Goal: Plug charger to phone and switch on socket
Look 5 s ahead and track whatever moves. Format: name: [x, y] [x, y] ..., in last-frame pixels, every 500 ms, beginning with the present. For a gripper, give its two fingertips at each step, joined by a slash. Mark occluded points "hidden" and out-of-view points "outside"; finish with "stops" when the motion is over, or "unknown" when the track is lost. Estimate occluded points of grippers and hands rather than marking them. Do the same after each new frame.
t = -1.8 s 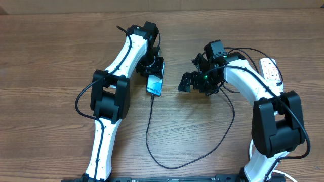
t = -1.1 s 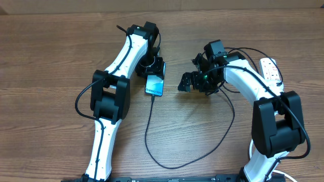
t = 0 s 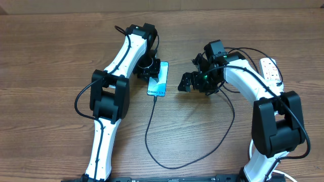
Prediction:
robot's left gripper: [148, 81]/[156, 81] [150, 77]/[150, 77] [138, 55]/[146, 51] [124, 59]/[144, 51] stops
robot's right gripper: [180, 89]/[199, 90] [180, 89]/[199, 90] [191, 93]/[191, 93] [200, 87]/[200, 87] [236, 84]/[236, 84] [275, 91]/[276, 92] [295, 92]/[299, 100] [301, 86]/[310, 106] [296, 86]/[307, 112] [297, 84]/[308, 110] [302, 85]/[312, 111]

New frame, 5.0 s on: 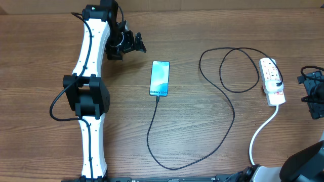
robot's right gripper: [302, 85]/[312, 111] [294, 86]/[305, 110] [286, 86]/[298, 108] [290, 90]/[301, 112] [287, 92]/[297, 115] [285, 94]/[295, 116] [284, 93]/[293, 116] [281, 95]/[289, 117] stops

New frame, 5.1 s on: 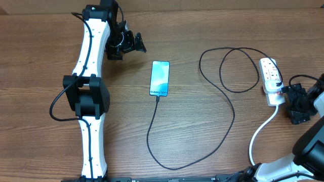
robot's right gripper: [281, 94]/[289, 116] [278, 95]/[286, 117] [277, 97]/[286, 120] [287, 91]/[297, 113] [284, 90]/[294, 112] [282, 93]/[291, 115] [279, 95]/[289, 117] [283, 92]/[293, 115] [288, 85]/[299, 106] [283, 88]/[294, 109] [282, 85]/[292, 107]

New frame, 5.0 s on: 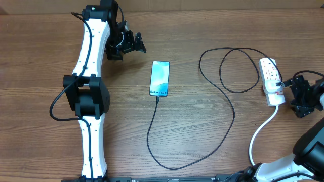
robot's right gripper: [282, 85]/[292, 107] [280, 86]/[290, 107] [284, 90]/[294, 111] [286, 93]/[296, 115] [281, 100]/[291, 122] [282, 97]/[293, 119] [273, 93]/[287, 113] [273, 95]/[286, 115] [273, 93]/[287, 113] [280, 102]/[280, 102] [272, 95]/[272, 95]

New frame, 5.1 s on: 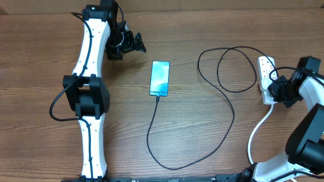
robot's right gripper: [272, 95]/[272, 95] [271, 98]/[271, 98] [271, 87]/[278, 96] [241, 85]/[262, 99] [229, 78]/[252, 83] [229, 79]/[252, 82] [229, 79]/[252, 82] [239, 66]/[267, 69] [261, 74]/[296, 77] [250, 75]/[282, 77] [229, 83]/[257, 79]

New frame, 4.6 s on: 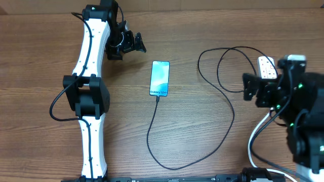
robot's left gripper: [123, 58]/[143, 51] [123, 58]/[143, 51] [123, 58]/[143, 51] [123, 58]/[143, 51] [123, 58]/[143, 51] [123, 58]/[143, 51] [123, 58]/[143, 51] [122, 51]/[143, 43] [91, 27]/[123, 23] [85, 49]/[118, 46] [105, 67]/[130, 64]
robot's right gripper: [244, 76]/[275, 77] [227, 82]/[254, 76] [221, 95]/[248, 83] [219, 104]/[246, 93] [224, 105]/[250, 100] [229, 103]/[254, 100] stops

